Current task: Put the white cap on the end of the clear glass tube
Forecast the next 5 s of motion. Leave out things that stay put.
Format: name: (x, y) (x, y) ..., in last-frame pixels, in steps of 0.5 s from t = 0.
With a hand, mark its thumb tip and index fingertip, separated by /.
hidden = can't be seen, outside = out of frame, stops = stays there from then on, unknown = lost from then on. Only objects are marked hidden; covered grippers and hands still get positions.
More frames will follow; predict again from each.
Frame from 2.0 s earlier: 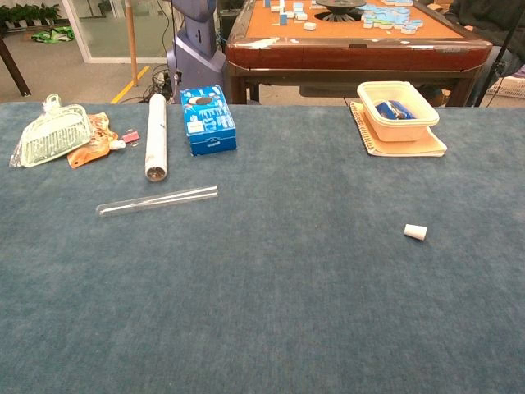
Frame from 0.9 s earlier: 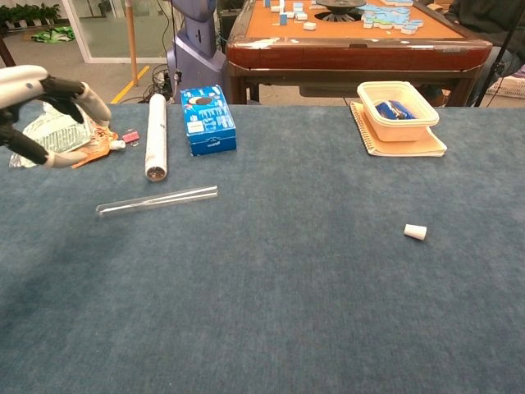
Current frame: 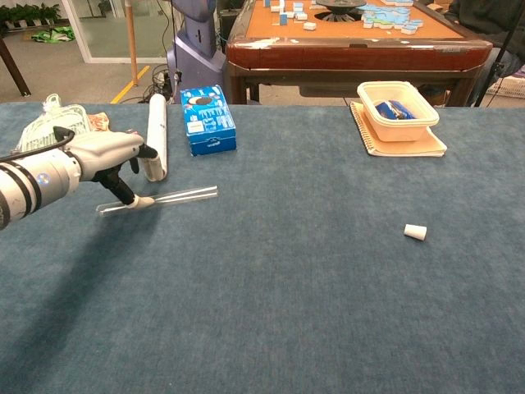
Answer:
clear glass tube: (157, 201) (157, 201) (157, 201) (157, 201) (158, 205) (159, 210) (160, 211) (168, 200) (169, 189) (150, 185) (139, 185)
left robot hand: (153, 201)/(157, 177) (170, 180)/(156, 173) (175, 197)/(168, 184) (162, 208)/(168, 189) (182, 208)/(169, 199) (173, 218)/(171, 204) (173, 218)/(171, 206) (179, 208)/(176, 193) (177, 200)/(176, 182) (157, 197)/(156, 178) (147, 198)/(146, 178)
right robot hand: outside outside outside outside outside outside outside outside outside (470, 213)/(429, 155) (450, 223)/(410, 162)

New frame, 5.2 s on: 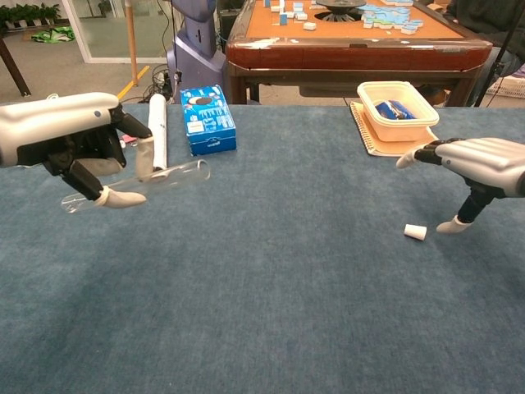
clear glass tube: (137, 186) (134, 190) (131, 190) (132, 192) (135, 195) (135, 196) (135, 198) (135, 197) (139, 181) (168, 153) (205, 140)
white cap: (415, 232) (410, 228) (400, 222) (396, 222) (396, 222) (396, 222) (397, 222) (395, 219) (382, 175) (353, 88) (329, 50)
left robot hand: (145, 199)/(144, 180) (142, 203)/(141, 184) (140, 203)/(139, 184) (141, 205)/(140, 186) (144, 208)/(143, 189) (143, 209)/(142, 190) (143, 211)/(143, 192) (144, 210)/(143, 191) (147, 193)/(145, 175) (175, 164)/(172, 148) (211, 151)/(207, 135)
right robot hand: (437, 229)/(398, 166) (419, 229)/(379, 164) (411, 216)/(372, 152) (415, 222)/(380, 167) (414, 237)/(390, 202) (402, 233)/(387, 211) (401, 228)/(391, 214) (400, 224)/(393, 211) (388, 179)/(381, 166) (363, 93)/(355, 76) (341, 55)/(333, 36)

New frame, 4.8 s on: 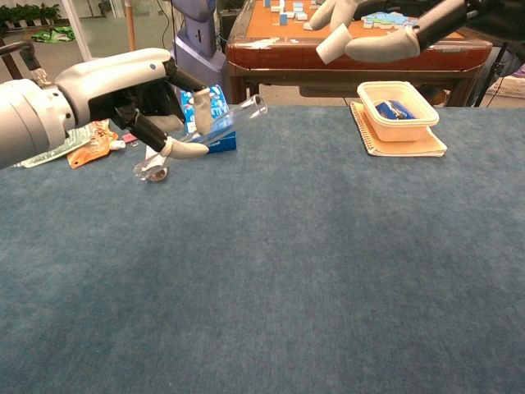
clear glass tube: (201, 138) (210, 143) (214, 136) (219, 137) (221, 138) (224, 137) (223, 132) (218, 133) (208, 139) (191, 189) (207, 224)
white cap: (334, 44) (322, 59) (306, 73) (301, 79) (296, 82) (291, 84) (289, 84) (291, 94) (290, 109) (268, 183) (279, 230)
left robot hand: (207, 150)/(203, 133) (217, 153)/(213, 138) (223, 146)/(218, 132) (228, 147)/(223, 133) (232, 148)/(226, 134) (234, 145)/(229, 132) (234, 140)/(230, 126) (232, 144)/(228, 128) (225, 147)/(220, 133) (207, 200)/(204, 184) (222, 235)/(220, 219)
right robot hand: (346, 50)/(338, 30) (333, 62)/(325, 45) (315, 77)/(307, 60) (310, 82)/(303, 66) (305, 86)/(298, 70) (299, 90)/(292, 73) (293, 93)/(289, 76) (294, 107)/(290, 85) (301, 120)/(263, 47) (366, 96)/(328, 17) (397, 97)/(360, 17)

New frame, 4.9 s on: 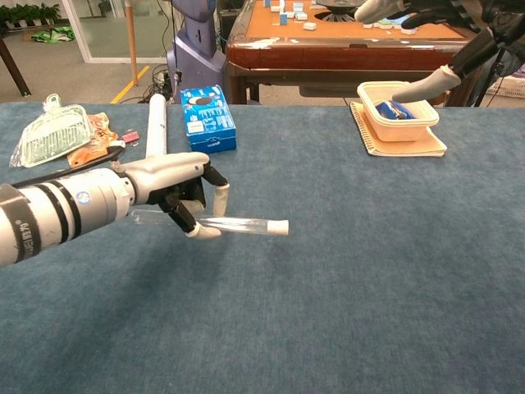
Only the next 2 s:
clear glass tube: (204, 222) (214, 232) (215, 239) stops
white cap: (278, 227) (282, 239) (281, 245) stops
left robot hand: (220, 233)/(218, 217) (227, 243)/(227, 227) (224, 247)/(231, 229) (175, 181)/(189, 155) outside
right robot hand: (394, 97)/(357, 17) (407, 96)/(371, 18) (412, 94)/(377, 17) (481, 106)/(443, 30) outside

